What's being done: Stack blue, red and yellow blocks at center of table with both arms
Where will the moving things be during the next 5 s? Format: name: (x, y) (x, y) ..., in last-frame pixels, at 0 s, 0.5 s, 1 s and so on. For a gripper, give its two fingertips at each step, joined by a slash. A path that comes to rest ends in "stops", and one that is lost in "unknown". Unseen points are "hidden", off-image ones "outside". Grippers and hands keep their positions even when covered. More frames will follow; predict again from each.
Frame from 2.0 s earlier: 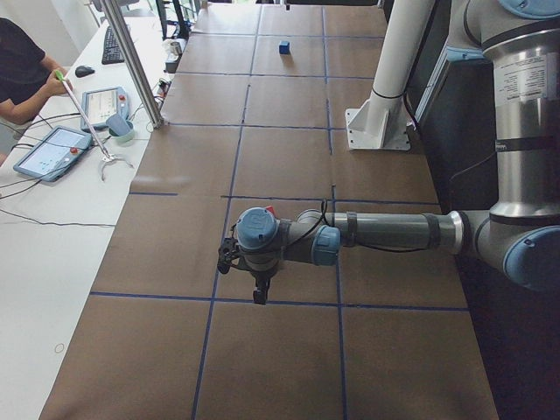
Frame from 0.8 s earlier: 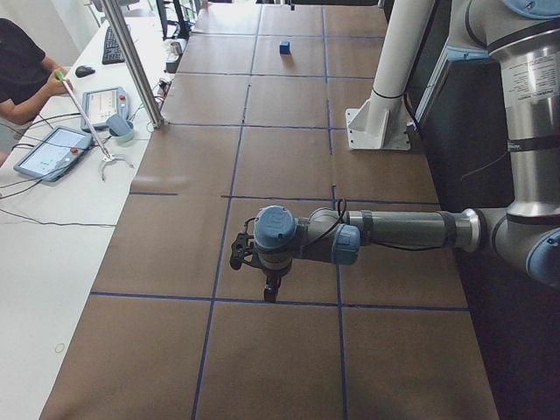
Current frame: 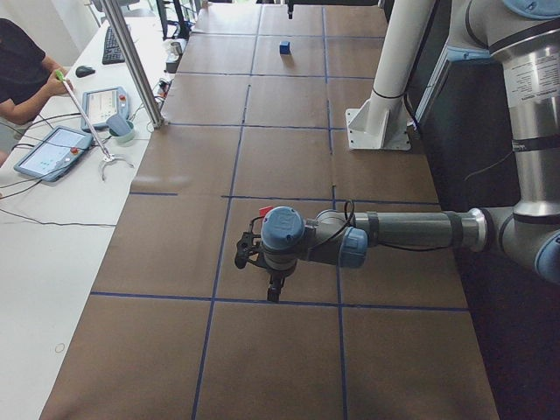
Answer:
blue block: (284, 48) (284, 48) (284, 48) (284, 48) (284, 47) (278, 64) (270, 88) (270, 106) (270, 119) (272, 123) (273, 124)
robot's right gripper: (293, 19)/(292, 14) (288, 33)/(290, 27) (289, 44)/(290, 37) (288, 49)/(290, 41) (288, 51)/(290, 44) (281, 54)/(282, 50) (274, 87)/(275, 82) (272, 118)/(275, 112) (274, 125)/(276, 118) (276, 128)/(278, 121) (277, 130)/(278, 122)

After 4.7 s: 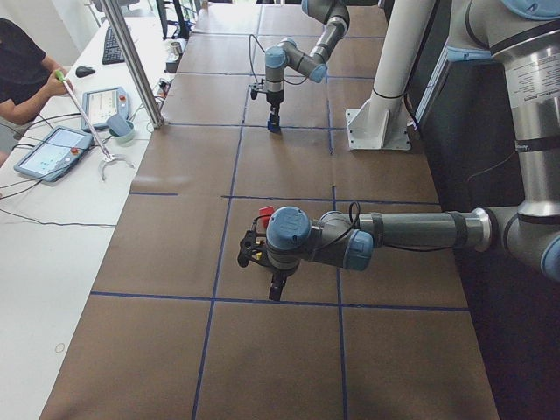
red block: (267, 216) (267, 216) (267, 216) (267, 216) (267, 216) (267, 216) (267, 217) (264, 204) (261, 186) (264, 162) (267, 138)
robot's left gripper: (277, 293)/(285, 262) (277, 293)/(285, 263) (274, 276)/(279, 247) (271, 235)/(270, 210) (273, 222)/(269, 201) (276, 223)/(271, 203) (272, 225)/(267, 205) (269, 223)/(266, 211) (262, 194)/(260, 182) (270, 128)/(270, 119) (271, 113)/(271, 105)
robot's right gripper: (277, 129)/(279, 122) (276, 128)/(277, 117) (265, 92)/(268, 83) (262, 50)/(263, 43) (264, 43)/(264, 36) (264, 43)/(264, 36) (264, 43)/(264, 36) (264, 43)/(264, 36) (263, 41)/(263, 34) (264, 37)/(264, 30) (267, 36)/(268, 30)

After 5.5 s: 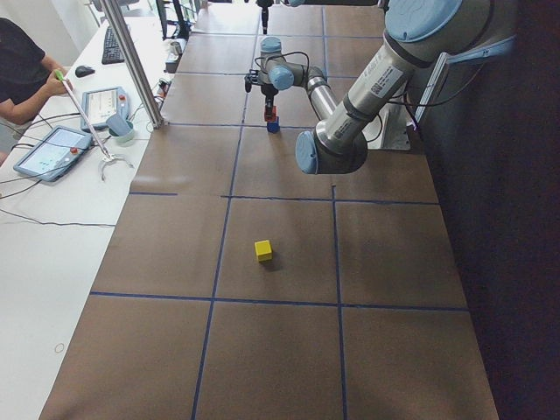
robot's left gripper: (270, 119)/(271, 111) (271, 120)/(272, 112) (271, 120)/(272, 112) (273, 120)/(273, 112) (273, 122)/(274, 112) (272, 111)/(274, 97) (265, 120)/(269, 105) (255, 163)/(262, 148) (261, 213)/(264, 193) (262, 239)/(259, 217) (261, 253)/(257, 231)

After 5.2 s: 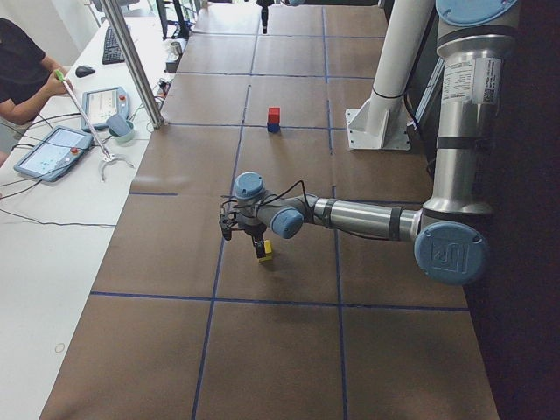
yellow block: (263, 250) (263, 250) (262, 239) (260, 223) (261, 197) (267, 154) (274, 111) (275, 98) (274, 101) stops
robot's left gripper: (261, 255)/(257, 234) (263, 259)/(258, 238) (264, 263)/(259, 241) (262, 258)/(259, 246) (258, 207)/(254, 195) (268, 133)/(266, 122) (275, 103)/(274, 93) (271, 105)/(270, 96) (271, 108)/(270, 99) stops

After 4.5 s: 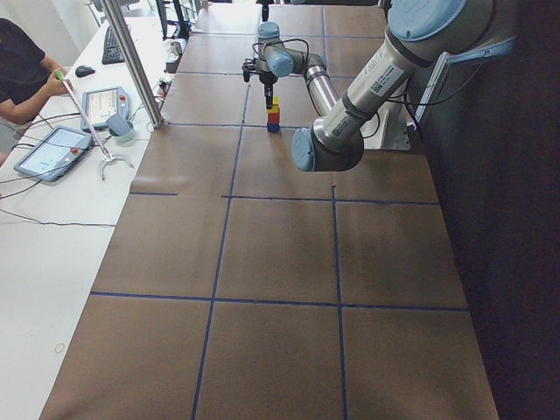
robot's left gripper: (269, 109)/(269, 101) (270, 109)/(269, 101) (271, 110)/(271, 102) (274, 110)/(273, 102) (276, 110)/(275, 101) (273, 105)/(272, 92) (264, 111)/(265, 96) (255, 145)/(262, 130) (243, 206)/(255, 186) (244, 267)/(257, 241) (251, 285)/(260, 257)
robot's right gripper: (267, 34)/(268, 27) (267, 34)/(268, 27) (268, 34)/(268, 28) (268, 34)/(268, 28) (268, 34)/(268, 28) (268, 34)/(268, 28) (267, 32)/(268, 26) (264, 17)/(264, 10) (275, 1)/outside outside outside

